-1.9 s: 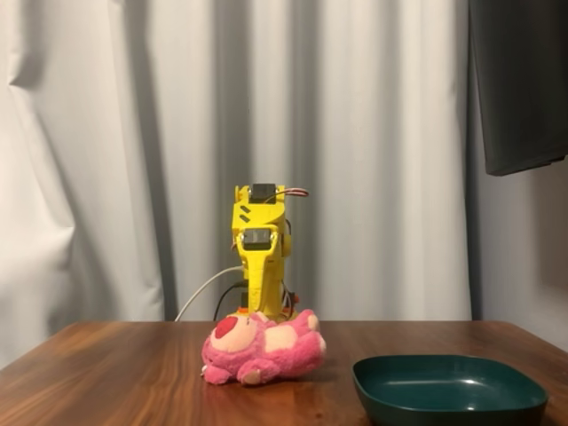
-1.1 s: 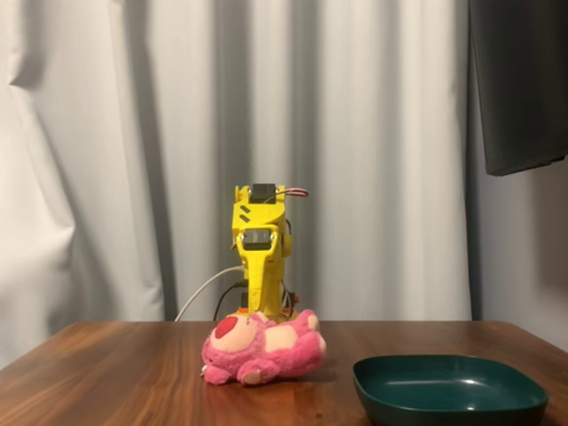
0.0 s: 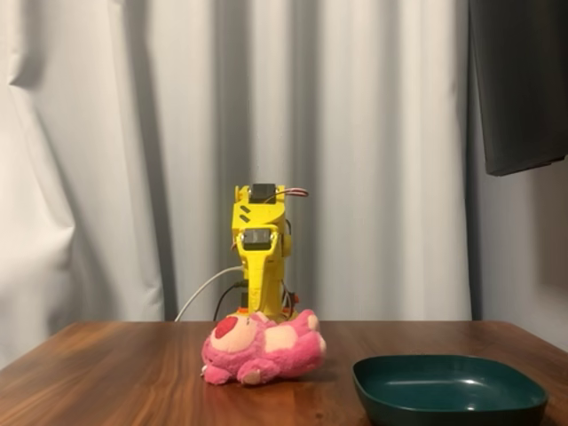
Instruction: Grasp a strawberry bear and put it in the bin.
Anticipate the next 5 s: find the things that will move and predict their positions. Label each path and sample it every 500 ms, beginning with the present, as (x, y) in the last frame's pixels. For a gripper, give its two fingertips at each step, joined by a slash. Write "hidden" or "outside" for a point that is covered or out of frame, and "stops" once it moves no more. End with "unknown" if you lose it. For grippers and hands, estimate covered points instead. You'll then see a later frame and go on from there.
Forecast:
yellow robot gripper: (255, 313)/(257, 318) (255, 313)/(257, 318) (255, 313)/(257, 318) (255, 313)/(257, 318) (252, 310)/(254, 315) (253, 273)/(254, 286) (250, 249)/(253, 267) (238, 273)/(246, 286) (228, 295)/(240, 304) (243, 314)/(250, 317) (250, 333)/(254, 330)

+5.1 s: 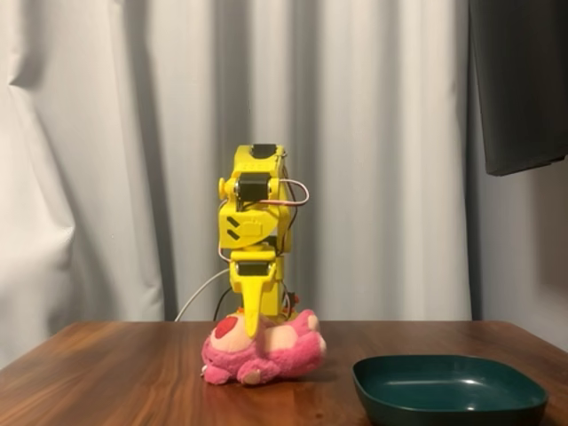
pink plush bear: (264, 350) (264, 350) (264, 350) (263, 349) (261, 345) (259, 339) (308, 247) (359, 187) (409, 198) (391, 224) (423, 258)
yellow robot gripper: (251, 336)/(255, 332) (261, 335)/(261, 334) (257, 344)/(259, 338) (252, 354)/(255, 343) (250, 355)/(253, 345) (249, 350)/(251, 344) (303, 250)/(300, 255) (359, 186)/(351, 200) (413, 200)/(399, 215) (394, 227)/(382, 242) (428, 263)/(412, 280)

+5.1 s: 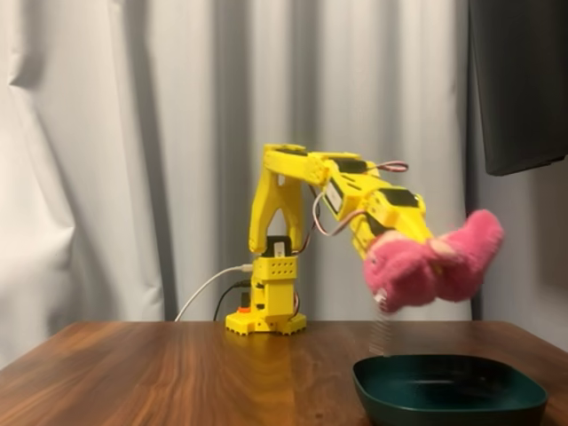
pink plush bear: (432, 264) (435, 278) (439, 296) (427, 372) stops
yellow robot gripper: (438, 271)/(422, 288) (443, 283)/(425, 306) (456, 271)/(430, 315) (457, 264)/(429, 317) (422, 277)/(406, 300) (323, 208)/(320, 217) (250, 233)/(252, 240) (230, 270)/(234, 276) (243, 301)/(246, 306) (256, 313)/(257, 318) (258, 313)/(259, 319)

